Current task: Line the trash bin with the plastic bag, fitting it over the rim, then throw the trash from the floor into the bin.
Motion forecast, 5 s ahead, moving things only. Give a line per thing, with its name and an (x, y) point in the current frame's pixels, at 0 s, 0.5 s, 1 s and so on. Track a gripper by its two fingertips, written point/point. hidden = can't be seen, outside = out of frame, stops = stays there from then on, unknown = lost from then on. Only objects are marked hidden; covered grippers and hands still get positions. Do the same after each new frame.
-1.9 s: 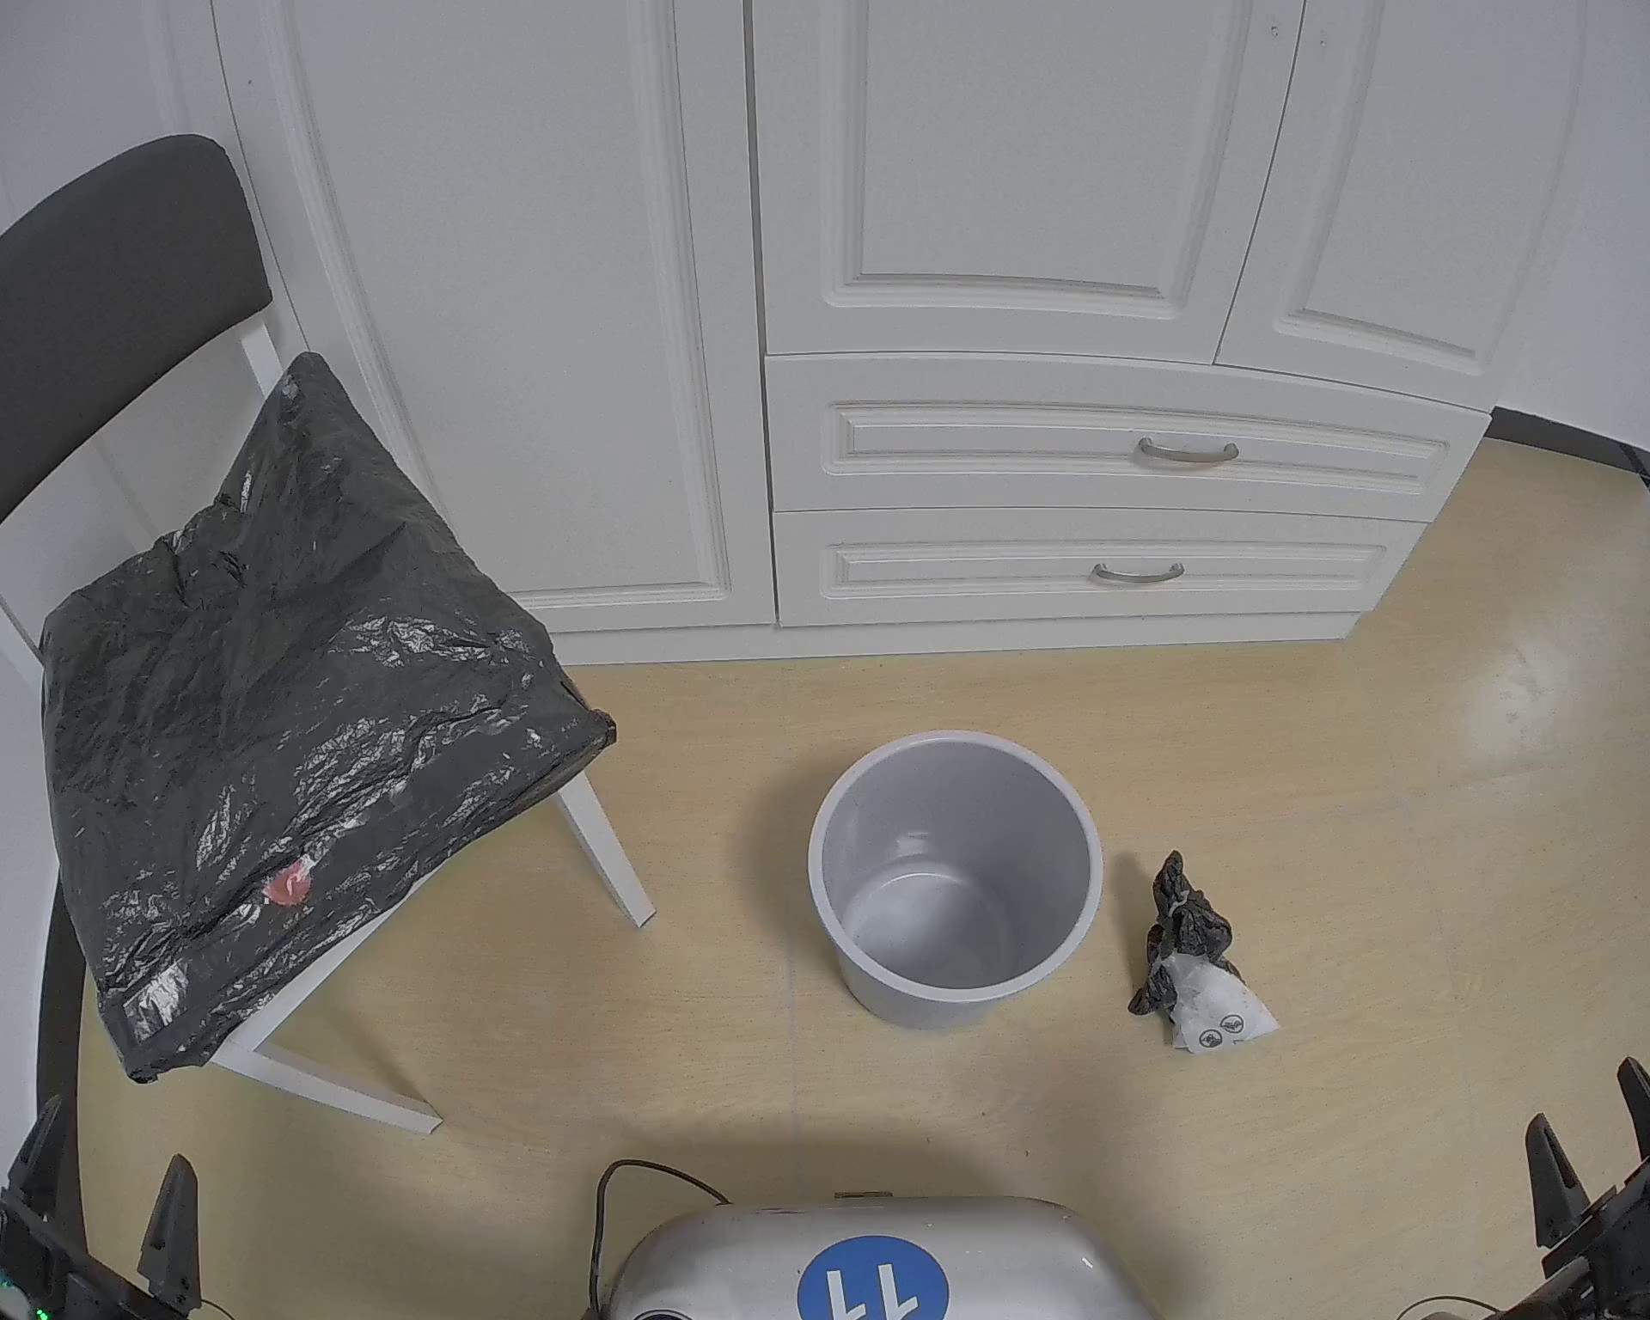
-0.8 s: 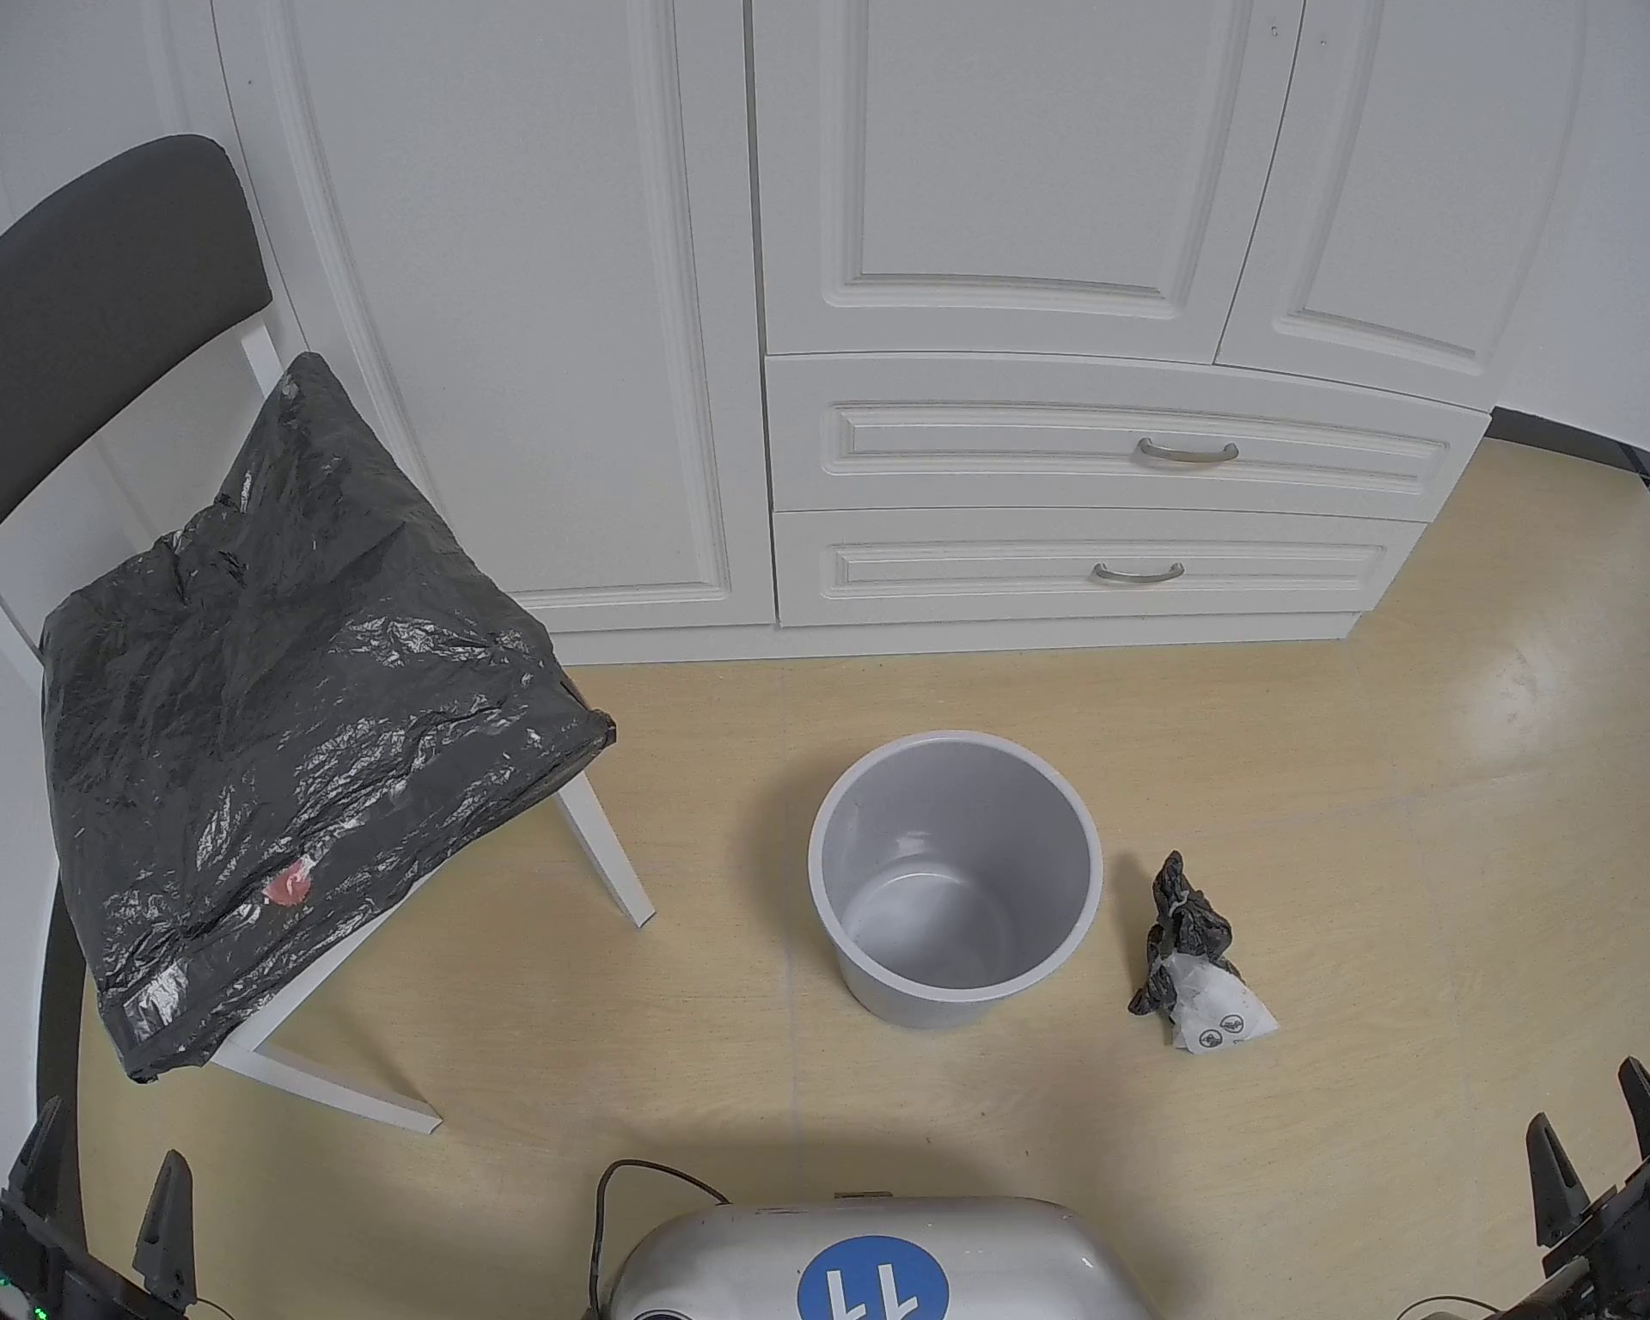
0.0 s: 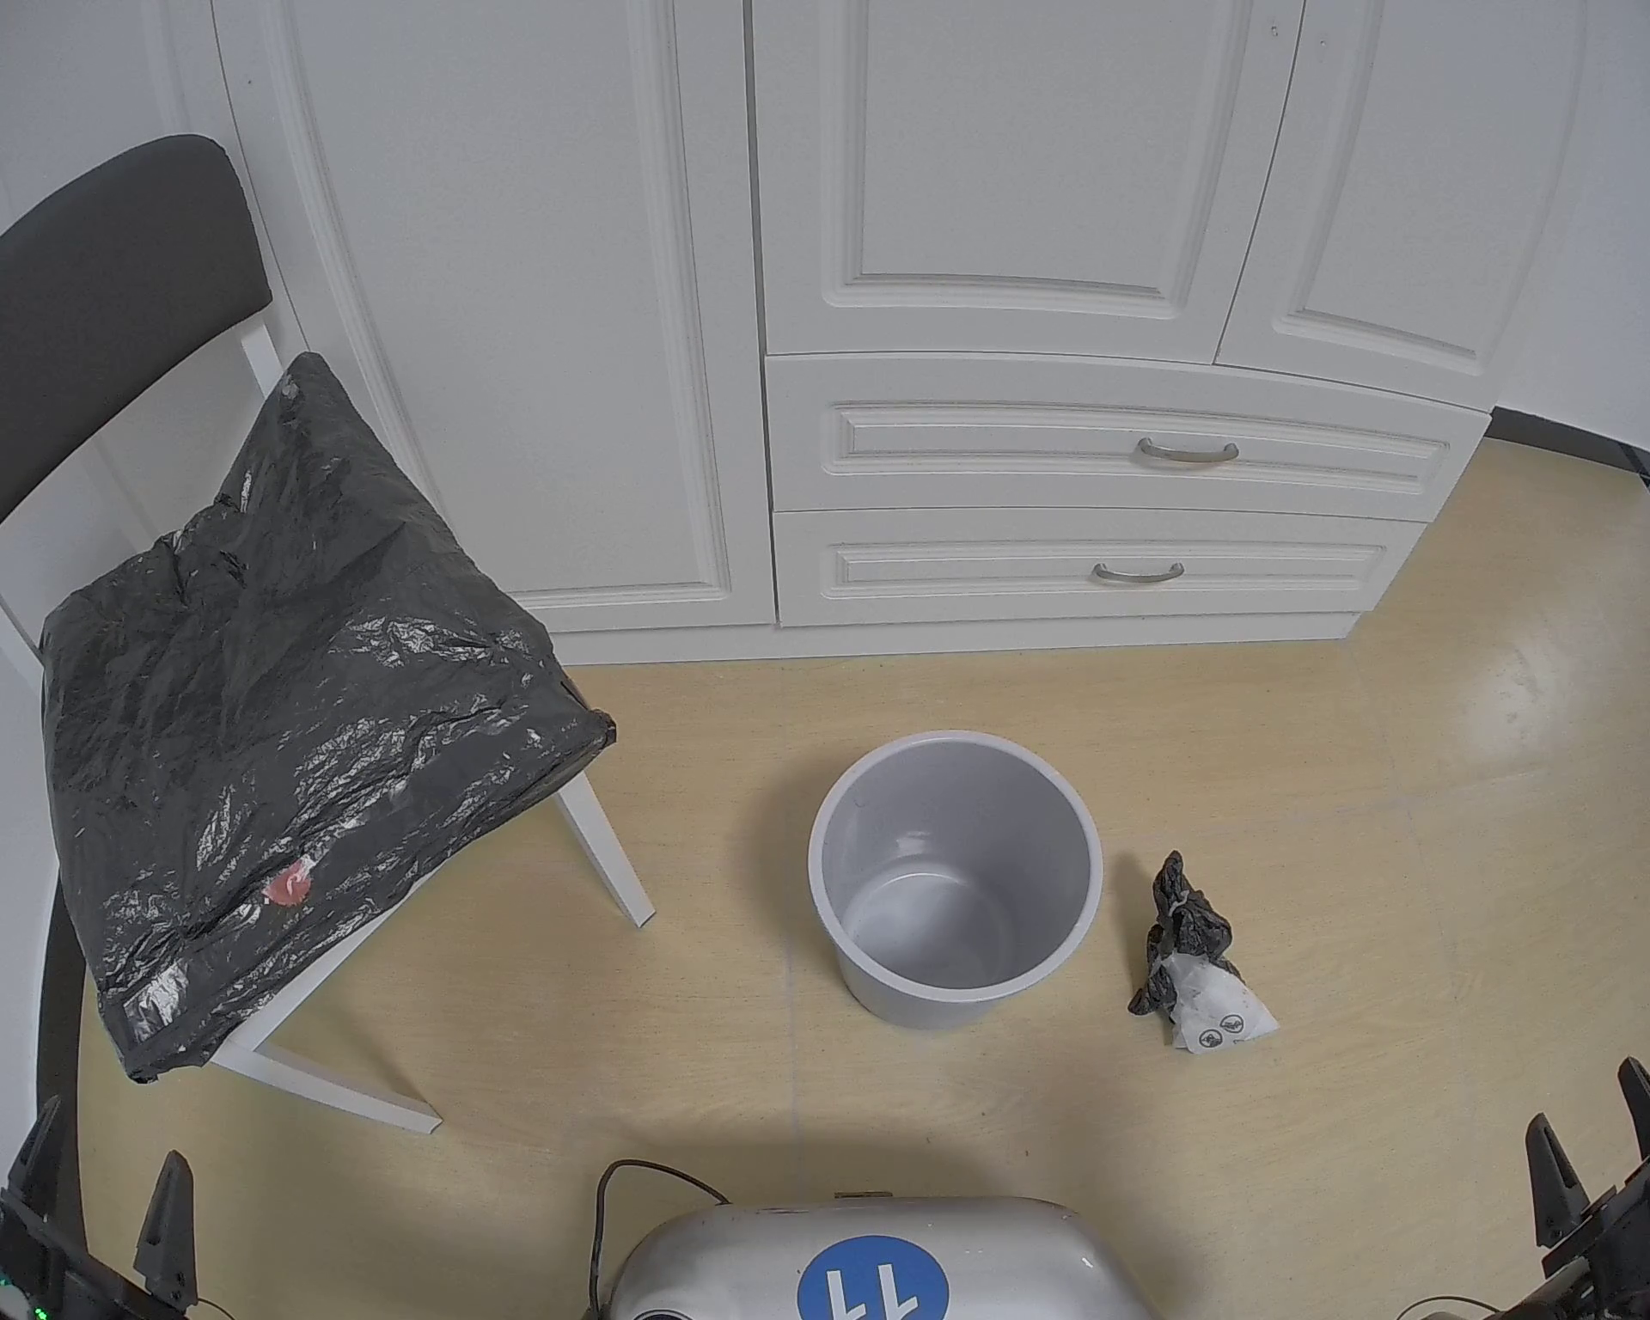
robot's left gripper: (67, 1110)/(182, 1161) (72, 1104)/(197, 1174) outside/(35, 1063) outside/(89, 1066) outside/(105, 897) (46, 1003)/(178, 1098) (65, 1065)/(195, 1164) (66, 1040)/(184, 1126) (63, 993)/(176, 1068) (45, 949)/(152, 1007) (31, 944)/(137, 995)
robot's right gripper: (1537, 1122)/(1622, 1068) (1533, 1126)/(1624, 1062) (1598, 1073)/outside (1602, 985)/outside (1629, 655)/outside (1514, 679)/(1603, 683) (1451, 716)/(1552, 713) (1439, 731)/(1543, 725) (1458, 695)/(1557, 701) stops

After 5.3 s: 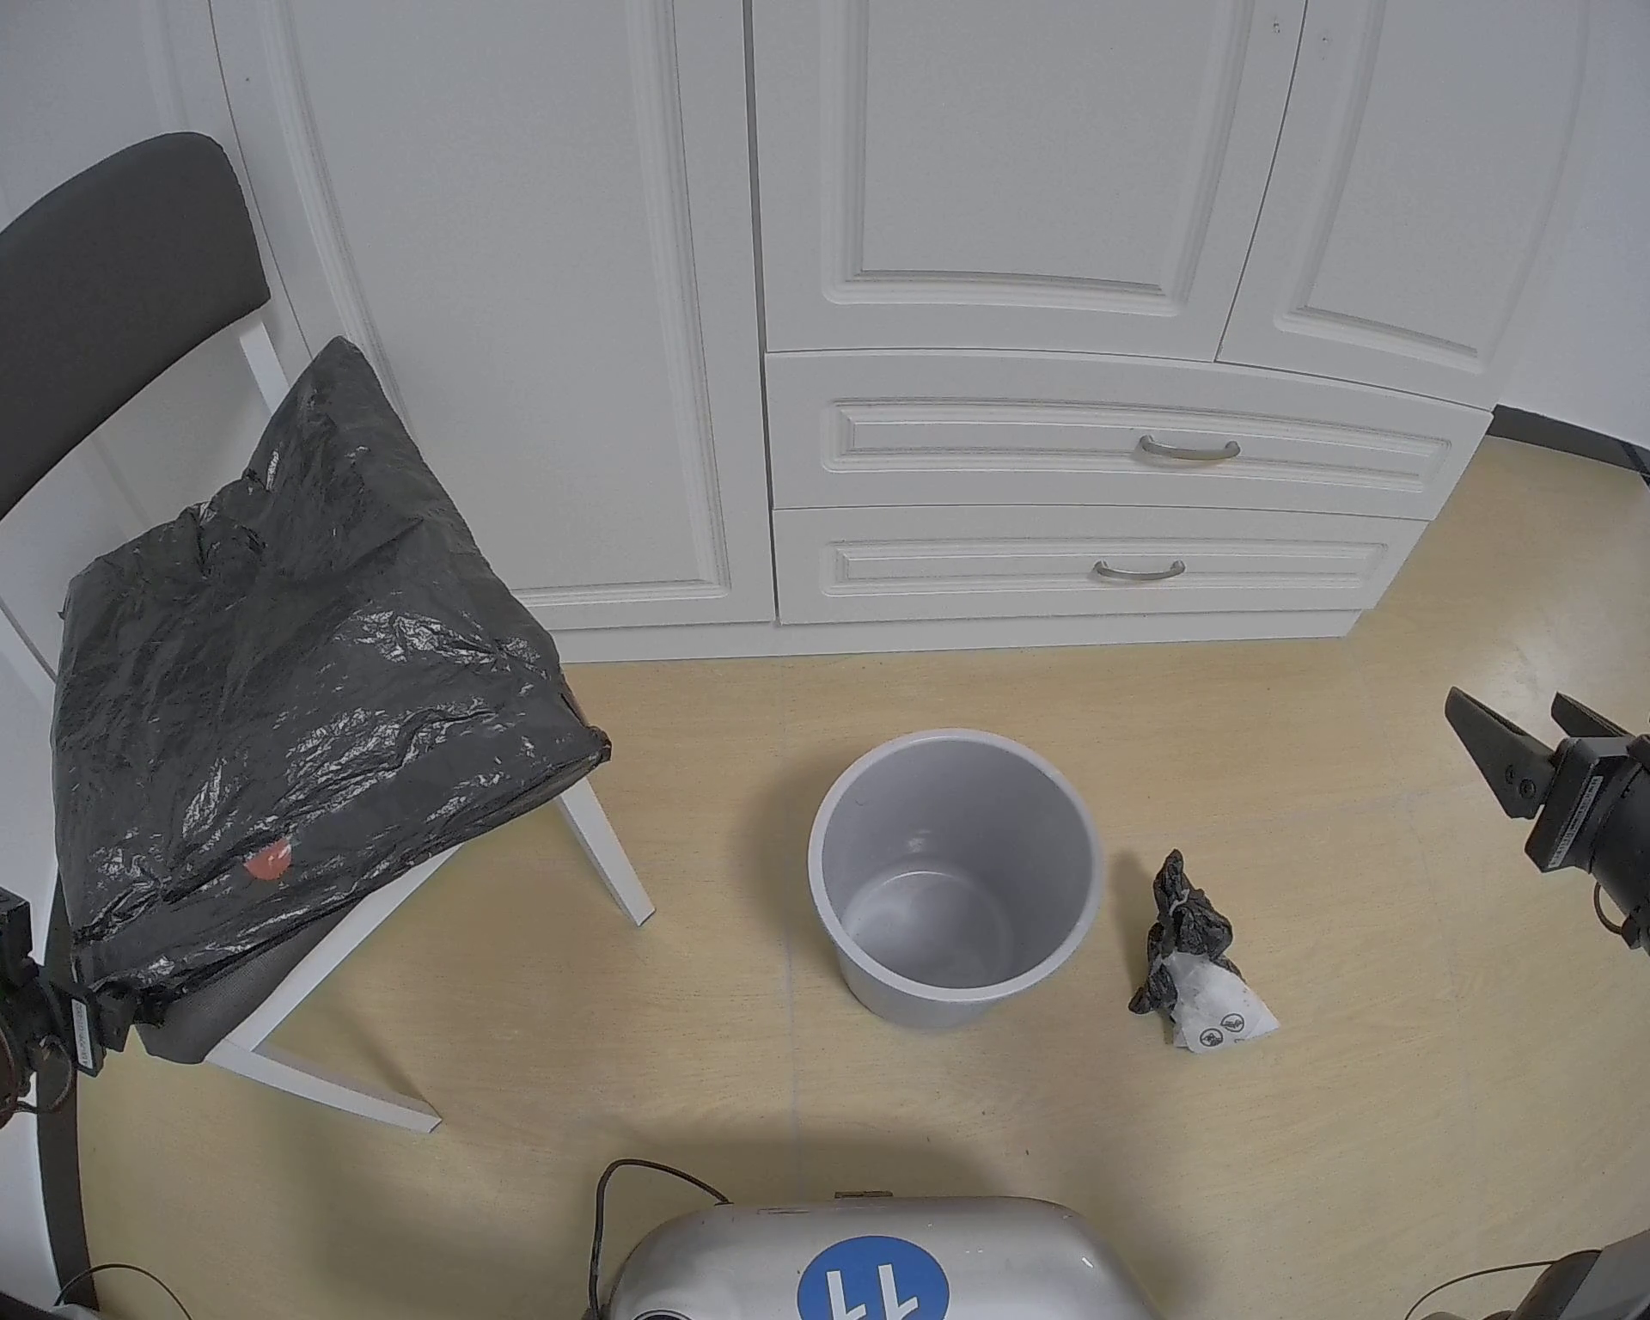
black plastic bag: (302, 688) (305, 686) (308, 684) (309, 683) (309, 682) (309, 679) (307, 677) (319, 671) (354, 640) (409, 640) (473, 670)
robot's left gripper: (26, 943)/(131, 990) (12, 908)/(109, 921) (11, 916)/(95, 908) (21, 937)/(95, 927) (28, 946)/(100, 932) (21, 892)/(93, 879) (43, 897)/(90, 890) (67, 868)/(71, 868) (171, 716)/(175, 717) (237, 517)/(244, 514) (251, 341)/(258, 335)
robot's right gripper: (1456, 697)/(1555, 703) (1455, 712)/(1555, 714) (1452, 723)/(1553, 723) (1449, 728)/(1549, 726) (1449, 727)/(1550, 725) (1454, 722)/(1554, 721) (1452, 724)/(1550, 721) (1468, 713)/(1568, 701) (1504, 653)/(1598, 636) (1444, 545)/(1540, 529) (1247, 718)/(1383, 638)

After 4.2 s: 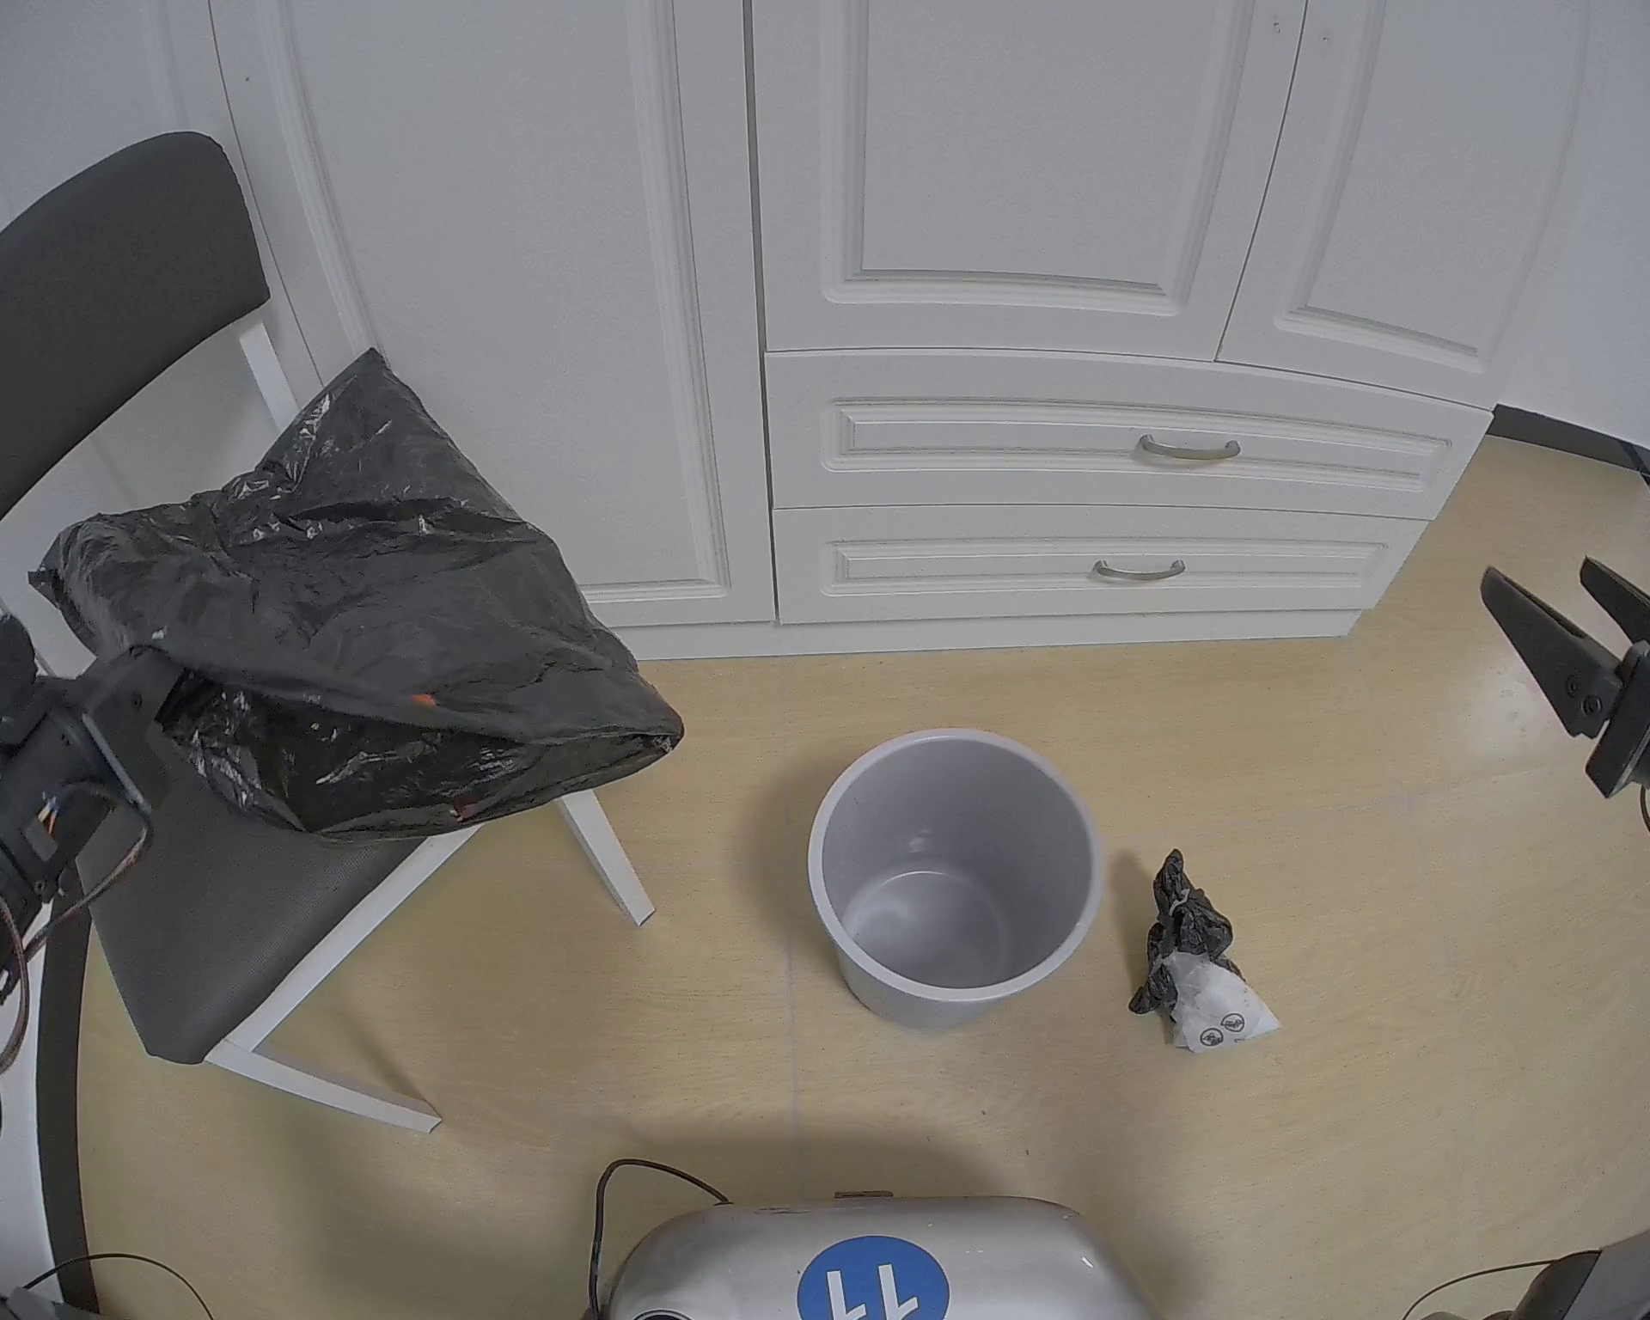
black plastic bag: (371, 621) (435, 652) (498, 683) (535, 714) (523, 736) (528, 764) (538, 789) (541, 802) (546, 807) (549, 807) (557, 764)
robot's left gripper: (199, 622)/(204, 622) (240, 419)/(247, 415) (256, 329)/(263, 323) (232, 326)/(239, 321) (265, 373)/(273, 369) (332, 450)/(341, 447) (358, 477)/(368, 474) (366, 491)/(376, 489) stops
robot's right gripper: (1492, 576)/(1584, 566) (1393, 579)/(1496, 550) (1141, 783)/(1303, 679) (889, 866)/(1105, 763) (832, 898)/(1039, 828) (797, 885)/(1022, 890) (552, 1003)/(798, 987) (503, 1107)/(721, 1085) (510, 1124)/(703, 1111) (538, 1095)/(714, 1094) (601, 1043)/(768, 1049)

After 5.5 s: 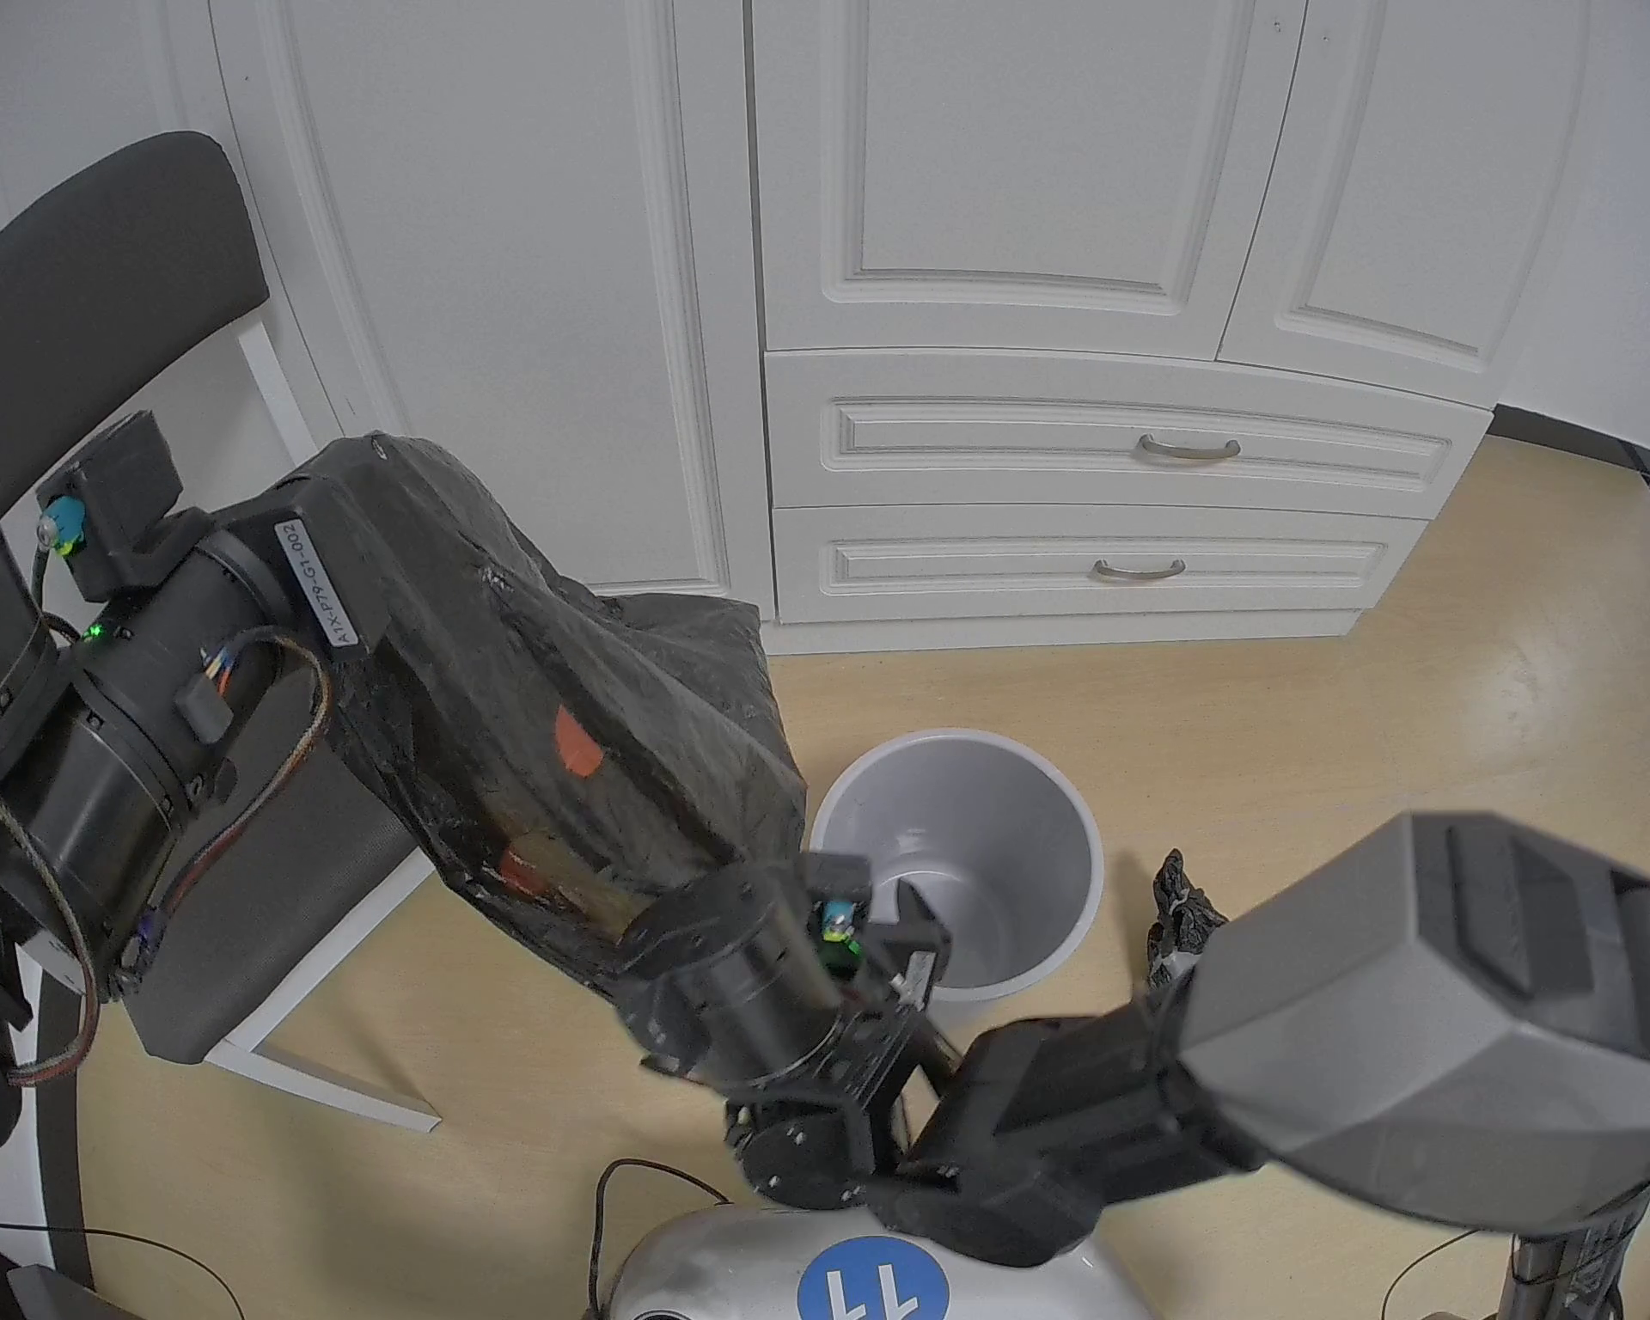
black plastic bag: (565, 722) (562, 665) (590, 614) (581, 625) (571, 630) (566, 606) (565, 586) (565, 587) (566, 593) stops
robot's left gripper: (343, 473)/(353, 470) (294, 442)/(304, 438) (269, 413)/(278, 409) (249, 401)/(258, 397) (240, 393)/(249, 389) (234, 387)/(243, 382) (230, 384)/(239, 379) (227, 383)/(236, 378) (227, 385)/(236, 380) (227, 385)/(236, 380) (240, 397)/(249, 393)
robot's right gripper: (723, 870)/(896, 888) (826, 686)/(991, 720) (875, 647)/(1011, 688) (869, 659)/(985, 721) (865, 680)/(980, 732) (893, 685)/(1011, 728) (901, 622)/(1015, 676) (902, 631)/(1016, 683) (883, 621)/(980, 685) (886, 661)/(981, 716) (891, 685)/(975, 725)

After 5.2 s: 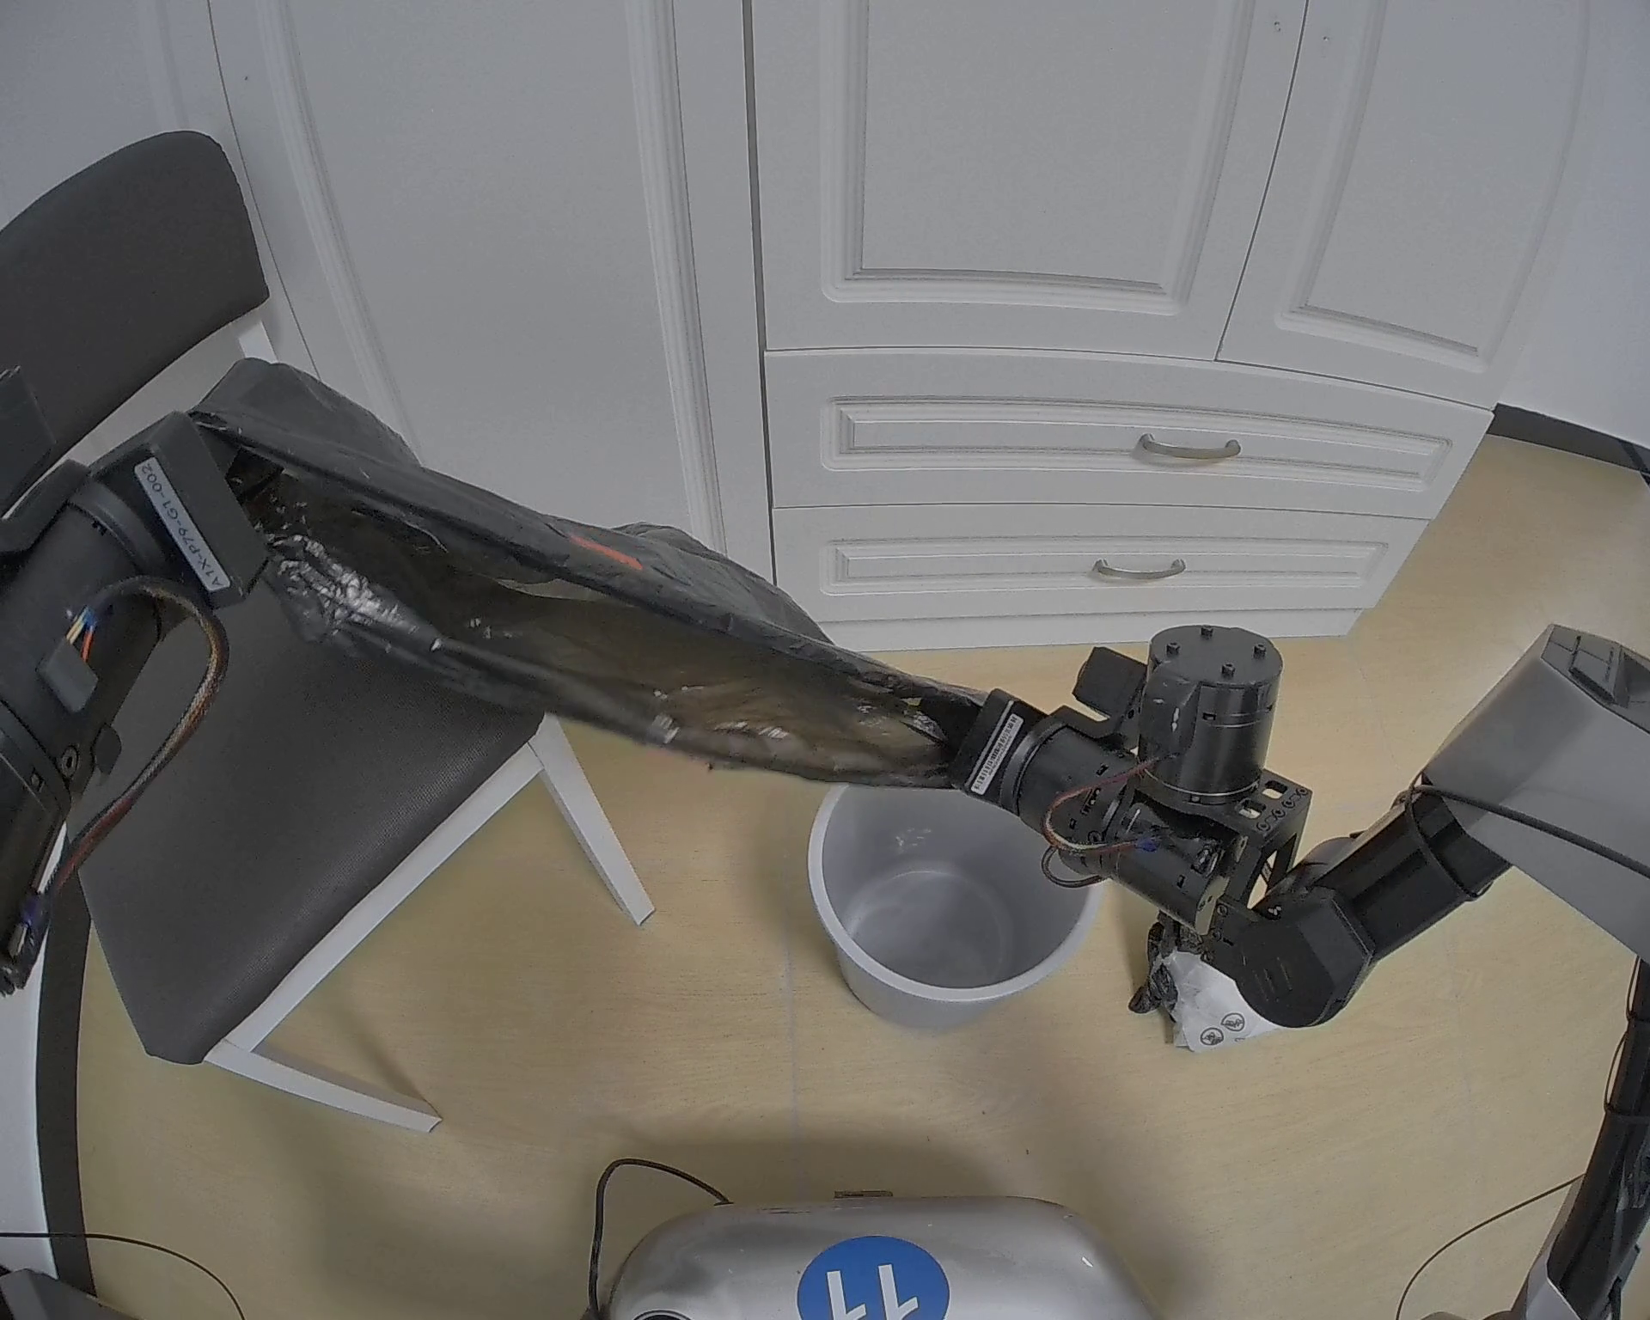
black plastic bag: (572, 603) (645, 642) (833, 718) (990, 801) (1068, 880) (1081, 900) (1050, 909) (1015, 904) (977, 902) (935, 919) (922, 934)
robot's left gripper: (251, 404)/(260, 399) (299, 430)/(309, 426) (458, 512)/(469, 511) (628, 562)/(640, 562) (711, 650)/(724, 650) (884, 718)/(898, 720) (879, 754)/(891, 755) (815, 741)/(825, 741) (814, 799)/(823, 798) (790, 824)/(798, 823) (820, 882)/(828, 882)
robot's right gripper: (927, 704)/(942, 711) (981, 644)/(987, 646) (1149, 603)/(1155, 603) (1330, 648)/(1336, 646) (1348, 727)/(1354, 722) (1313, 756)/(1319, 751) (1188, 759)/(1195, 755) (1082, 740)/(1090, 739) (1008, 728)/(1015, 730) (918, 813)/(926, 814) (865, 795)/(873, 797)

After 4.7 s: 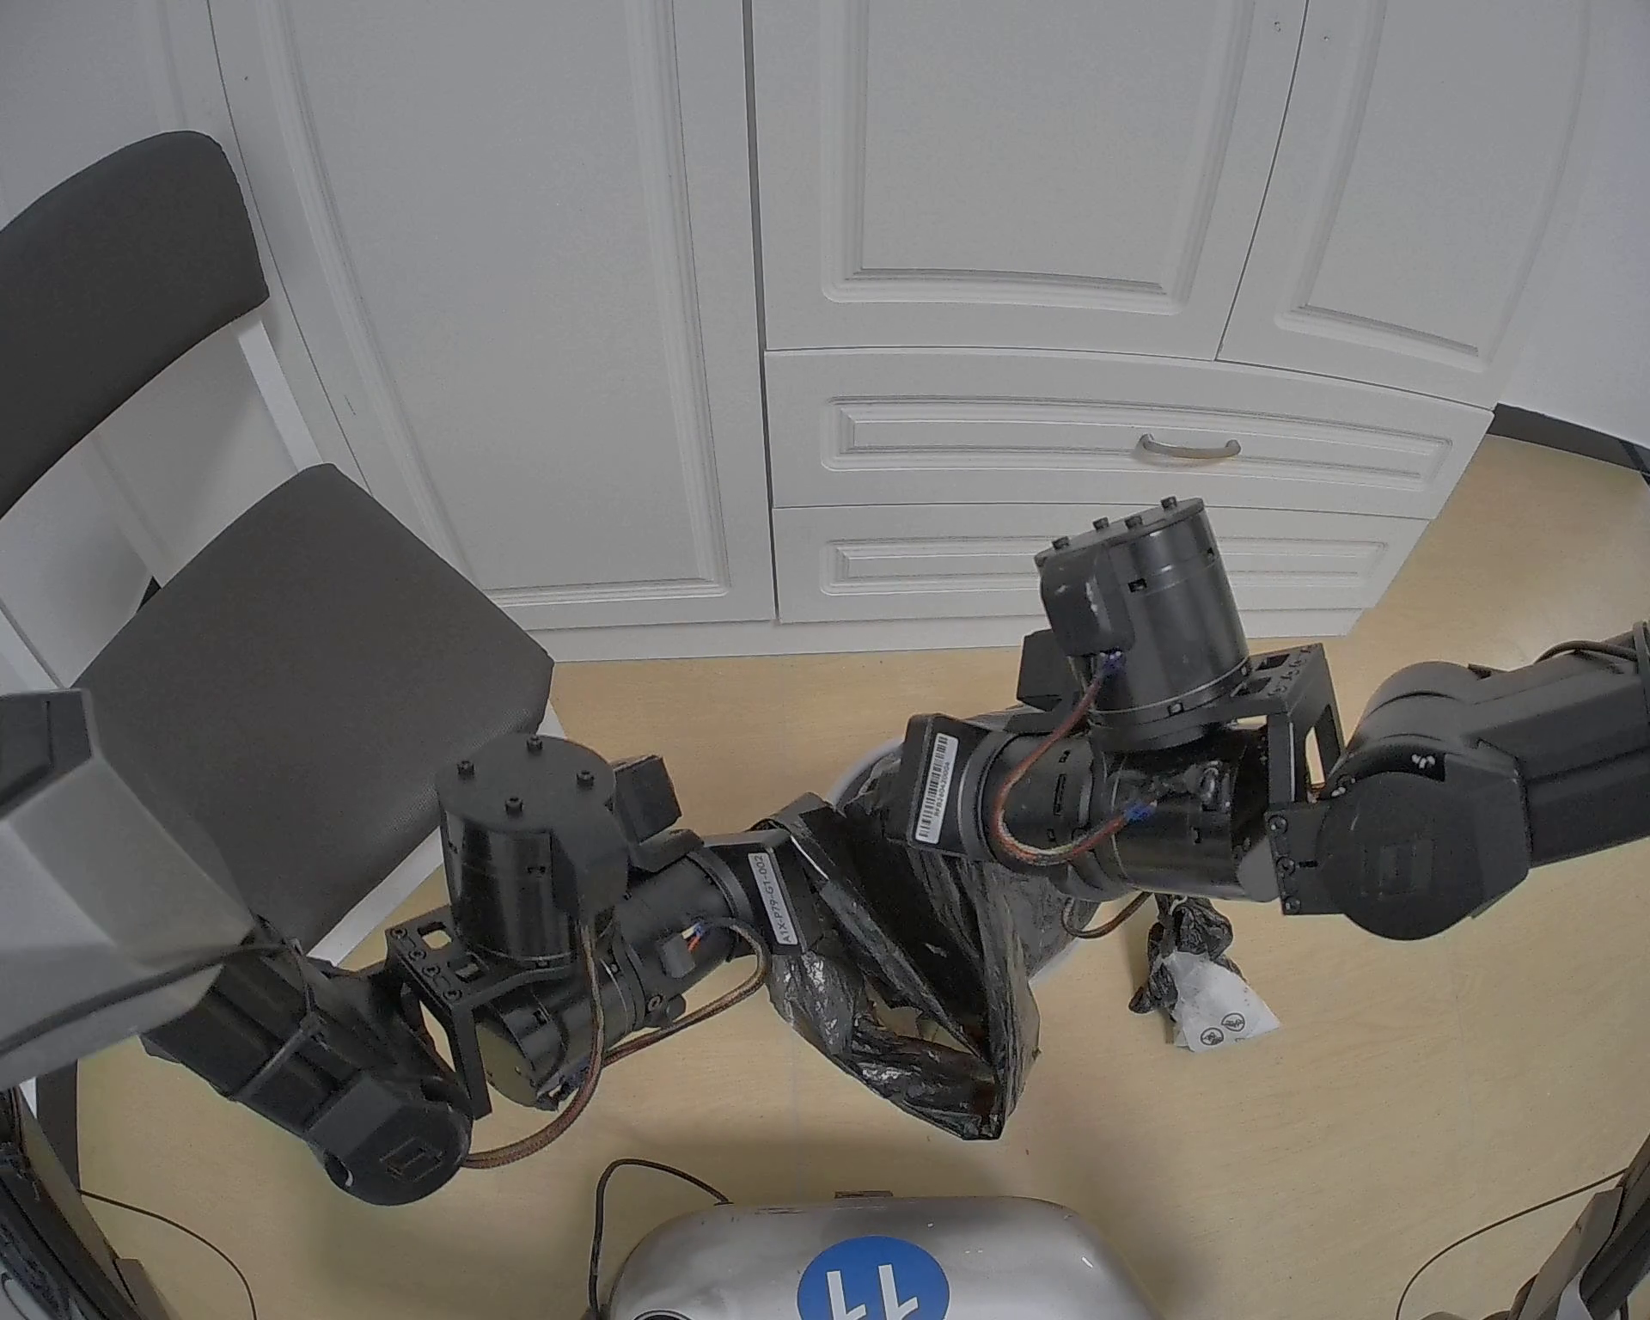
black plastic bag: (920, 928) (923, 938) (923, 936) (918, 938) (923, 941) (928, 938) (925, 908) (921, 887) (915, 879) (907, 870) (911, 867)
robot's left gripper: (803, 831)/(811, 831) (823, 896)/(830, 896) (763, 915)/(904, 917) (809, 977)/(943, 1013) (838, 1053)/(969, 1099) (836, 1039)/(969, 1084) (834, 1003)/(971, 1034) (846, 976)/(984, 992) (841, 965)/(979, 975) (897, 968)/(905, 969) (896, 965)/(904, 965)
robot's right gripper: (888, 794)/(896, 796) (861, 796)/(869, 798) (859, 795)/(867, 797) (859, 795)/(867, 797) (845, 807)/(853, 809) (826, 838)/(834, 839) (790, 844)/(798, 846) (767, 851)/(776, 853) (771, 840)/(780, 843) (769, 839)/(778, 842) (724, 798)/(897, 836)

